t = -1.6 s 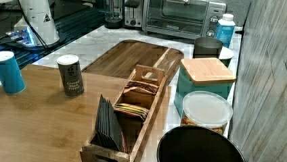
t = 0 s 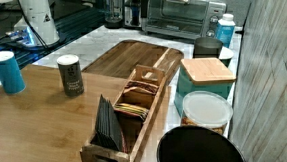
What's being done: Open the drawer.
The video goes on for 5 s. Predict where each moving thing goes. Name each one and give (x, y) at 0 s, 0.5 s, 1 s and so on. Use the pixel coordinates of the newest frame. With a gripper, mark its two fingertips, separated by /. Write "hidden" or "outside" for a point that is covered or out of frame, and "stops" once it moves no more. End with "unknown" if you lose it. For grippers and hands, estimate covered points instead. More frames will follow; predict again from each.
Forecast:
black robot gripper: (134, 26)/(144, 17) (125, 41)/(136, 32) (116, 56)/(128, 46) (113, 66)/(126, 57) (115, 72)/(128, 65) (116, 78)/(129, 73) (116, 81)/(124, 77) (115, 83)/(119, 81) (114, 82)/(117, 80) (116, 78)/(120, 75) (119, 73)/(122, 71)

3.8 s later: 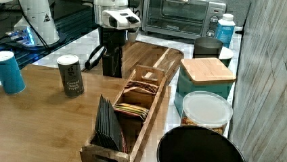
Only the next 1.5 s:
wooden drawer: hidden hidden (98, 80) (103, 74)
black robot gripper: (113, 84)/(116, 82) (115, 79)/(118, 77) (118, 75)/(121, 73) (123, 66)/(126, 64)

